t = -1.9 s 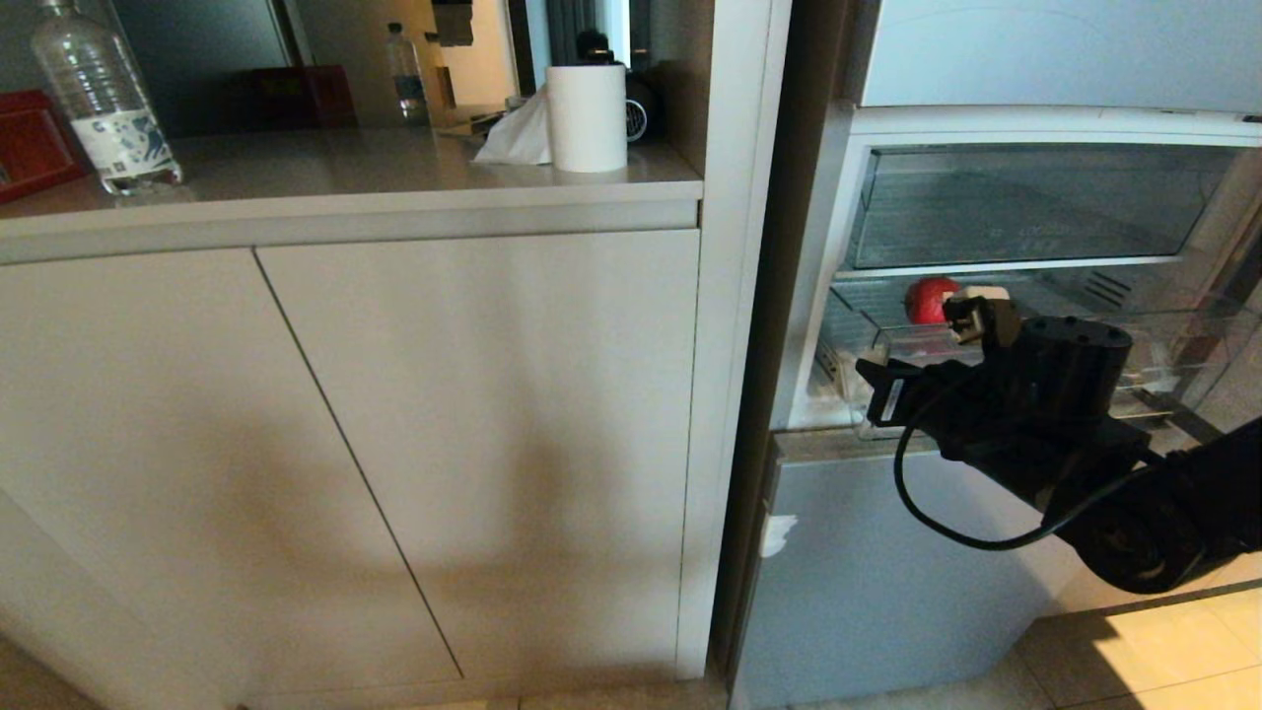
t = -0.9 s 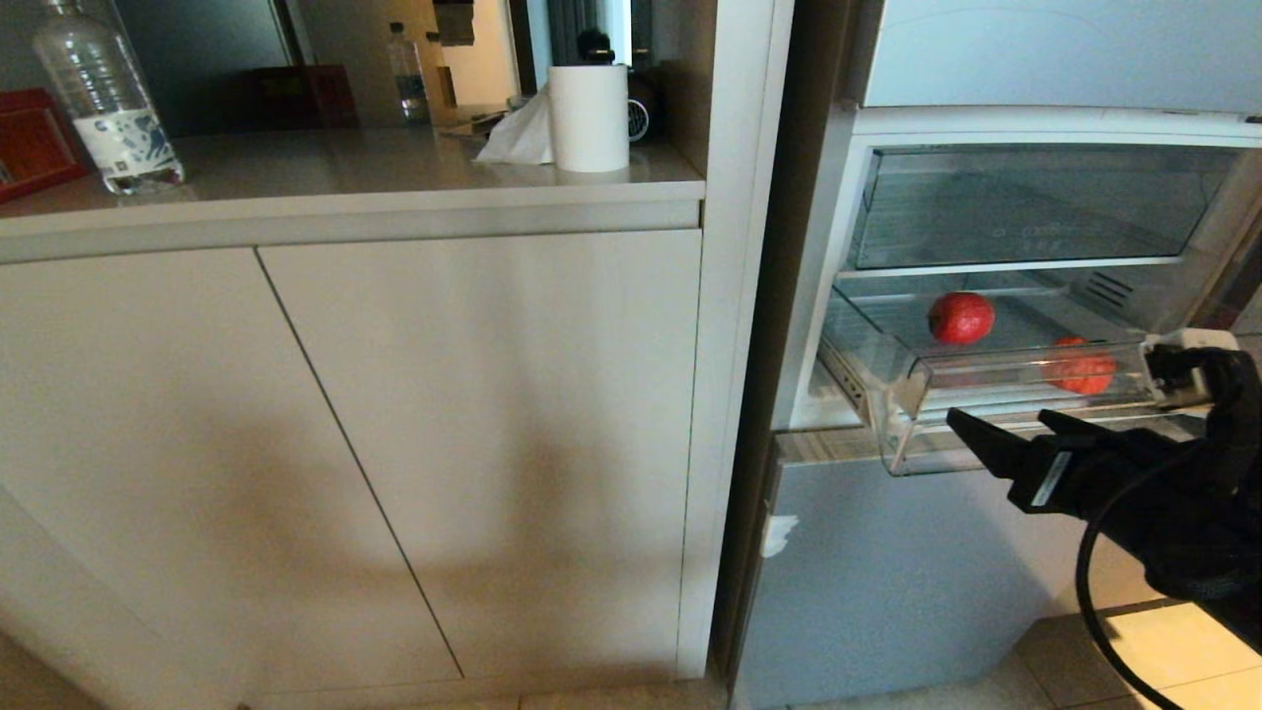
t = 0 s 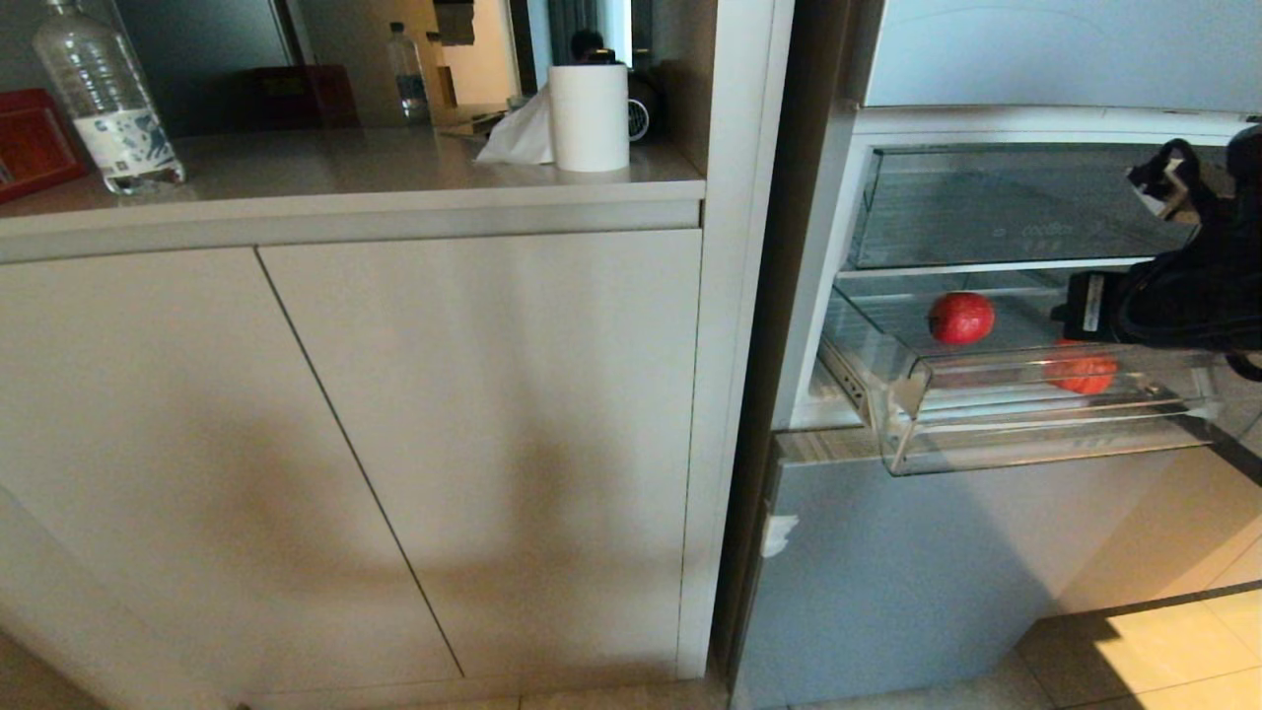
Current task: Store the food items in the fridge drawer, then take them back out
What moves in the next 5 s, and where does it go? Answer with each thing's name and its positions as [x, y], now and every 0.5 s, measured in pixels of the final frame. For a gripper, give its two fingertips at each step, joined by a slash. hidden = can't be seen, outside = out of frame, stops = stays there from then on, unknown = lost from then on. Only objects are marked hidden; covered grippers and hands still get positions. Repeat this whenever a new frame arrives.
round red fruit: [960, 318] [960, 318] [973, 326] [987, 335] [1005, 348] stops
small orange pumpkin: [1079, 367] [1079, 367] [1096, 380] [1115, 394] [1138, 411] [1148, 414] stops
clear plastic fridge drawer: [1033, 375] [1033, 375] [1044, 384] [1055, 394] [1070, 407] stops
right gripper: [1051, 316]/[1077, 310] [1005, 338]/[1029, 330] [1024, 354]/[1046, 346] [1048, 369]/[1068, 362] [1085, 391]/[1105, 383] [1111, 387]/[1131, 379] [1061, 344]/[1082, 336] [1033, 335]/[1059, 329] [1029, 323]/[1061, 319] [1028, 318]/[1065, 313] [1006, 322]/[1049, 317]

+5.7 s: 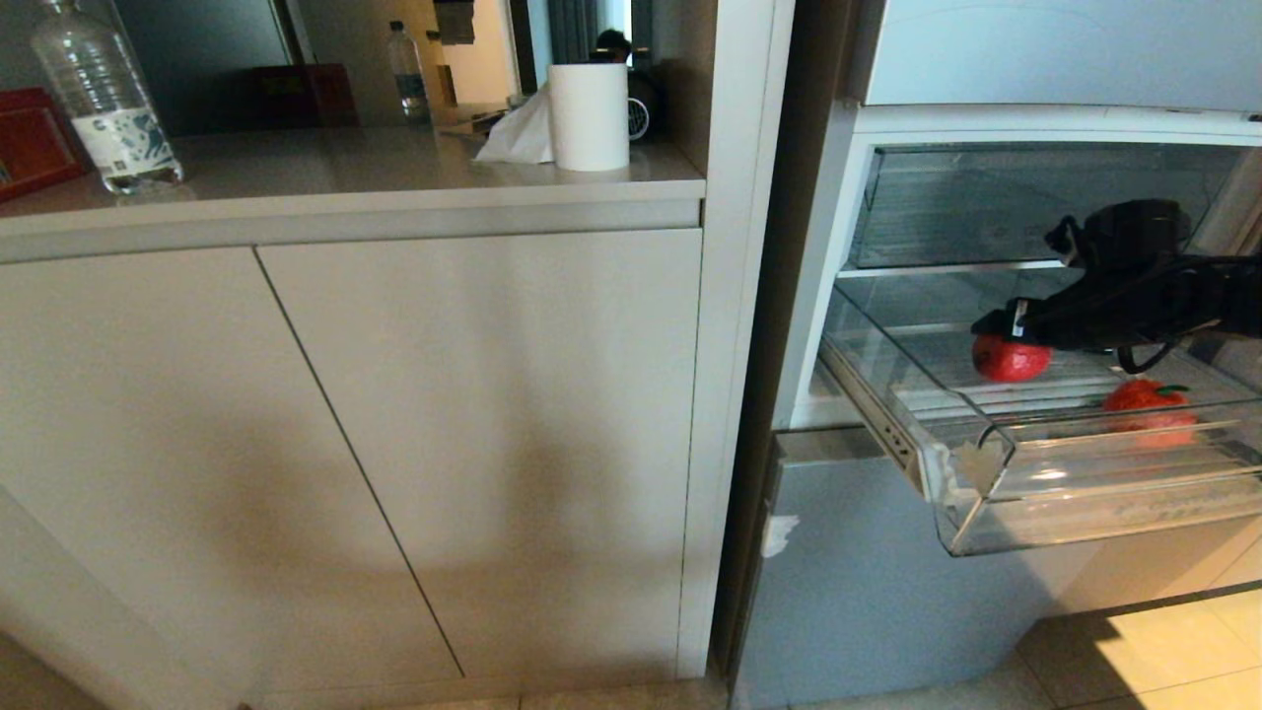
round red fruit: [1012, 353] [1017, 350] [1023, 347] [1038, 344] [1083, 339] hidden hidden hidden hidden hidden hidden
right gripper: [972, 329]/[1025, 321] [976, 331]/[1028, 322] [979, 332]/[1031, 323] [991, 331]/[1043, 322] [1029, 321]/[1085, 314] outside outside outside outside outside outside

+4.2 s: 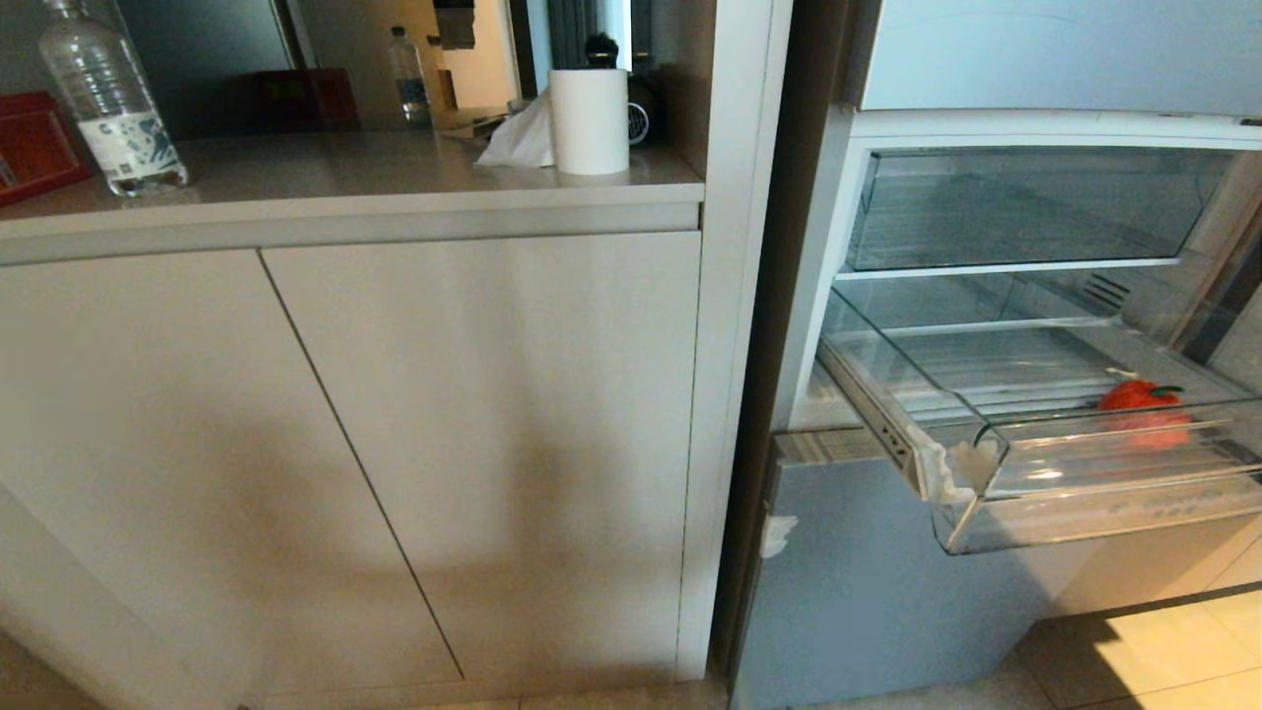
small orange pumpkin: [1144, 414] [1144, 414] [1144, 414] [1149, 419] [1178, 441] [1204, 462] [1213, 473] [1039, 416] [842, 369] [711, 359] [668, 368]
clear plastic fridge drawer: [1075, 412] [1075, 412] [1075, 412] [1079, 416] [1098, 437] [1117, 458] [1121, 470] [960, 426] [761, 393] [622, 396] [568, 414]

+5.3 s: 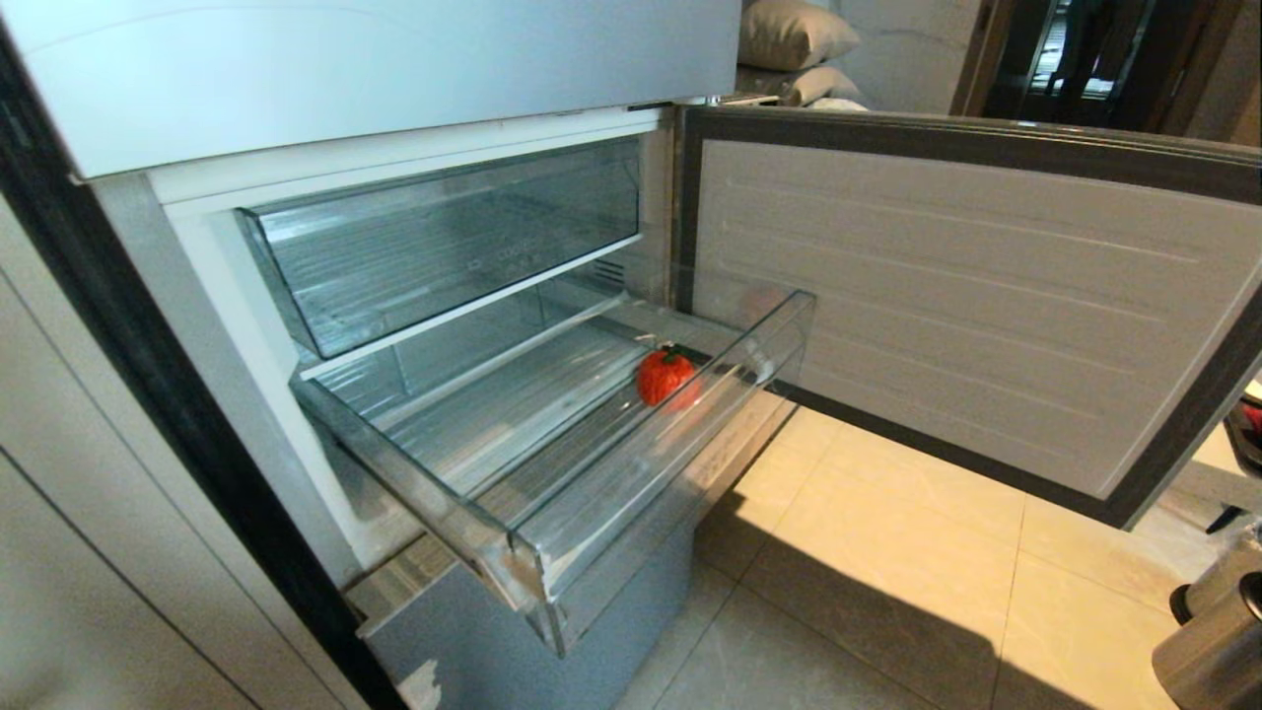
clear plastic fridge drawer: [562, 428] [554, 456] stops

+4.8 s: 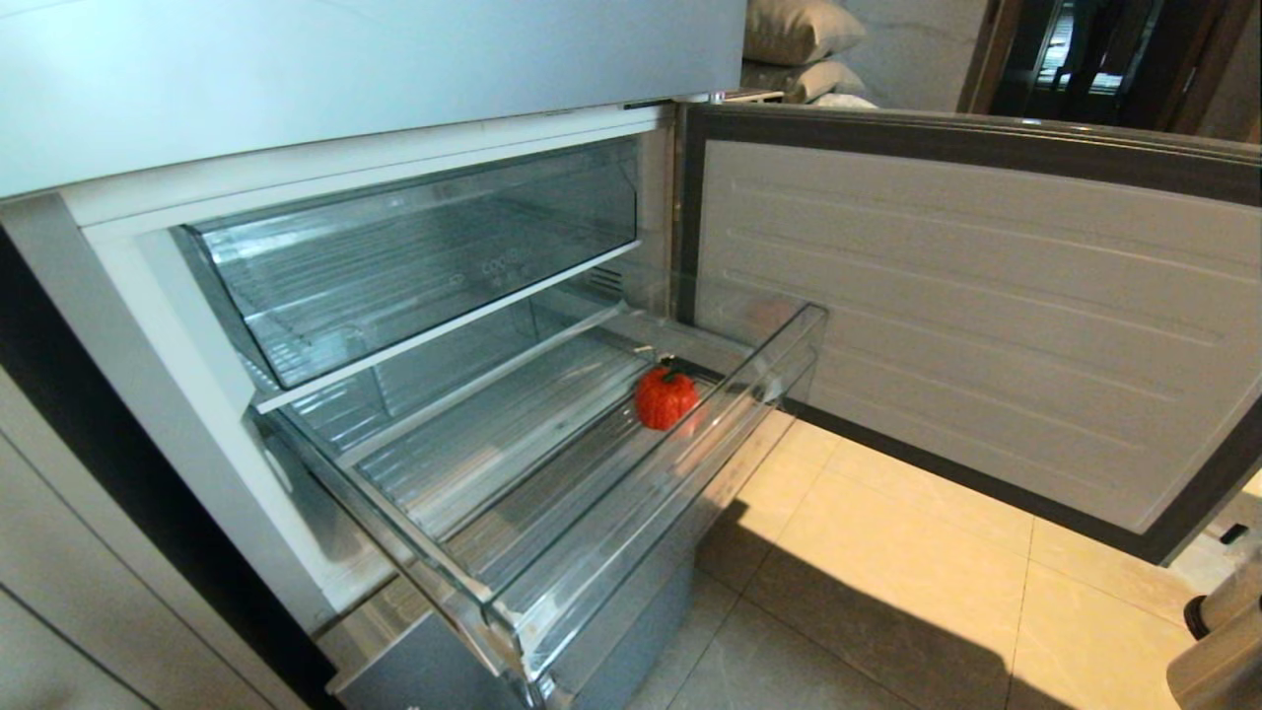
small orange pumpkin: [666, 400] [666, 400] [666, 400] [666, 400] [666, 400] [666, 400] [666, 400] [666, 400] [666, 405] [666, 443] [675, 473]
clear plastic fridge drawer: [552, 461] [552, 461] [552, 461] [552, 461] [552, 461] [552, 461] [552, 461] [552, 461] [553, 467] [561, 508] [577, 539]

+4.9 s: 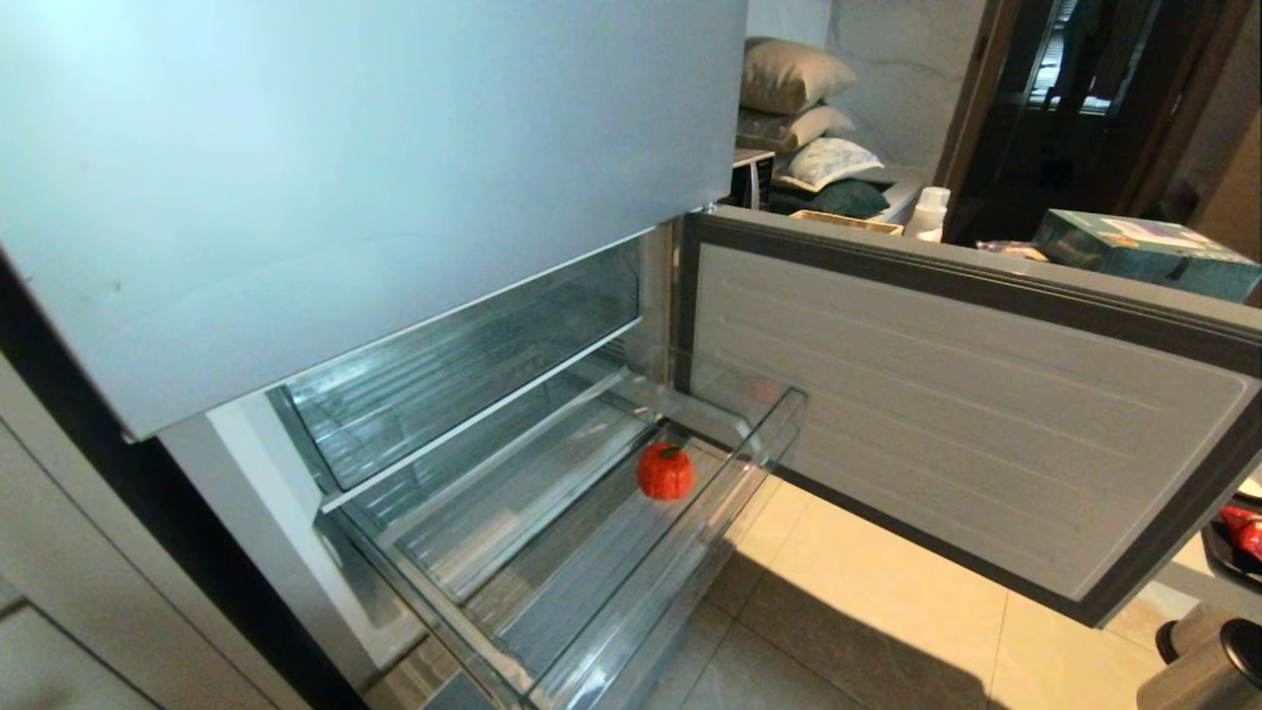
small orange pumpkin: [665, 471] [739, 483] [814, 495] [885, 509] [943, 529] stops
clear plastic fridge drawer: [566, 538] [647, 540] [728, 541] [804, 544] [864, 550] stops
right gripper: outside outside outside outside outside outside [1113, 472]/[1122, 466] [1035, 505]/[1045, 499] [986, 505]/[996, 499] [967, 507]/[977, 501] [960, 507]/[972, 501]

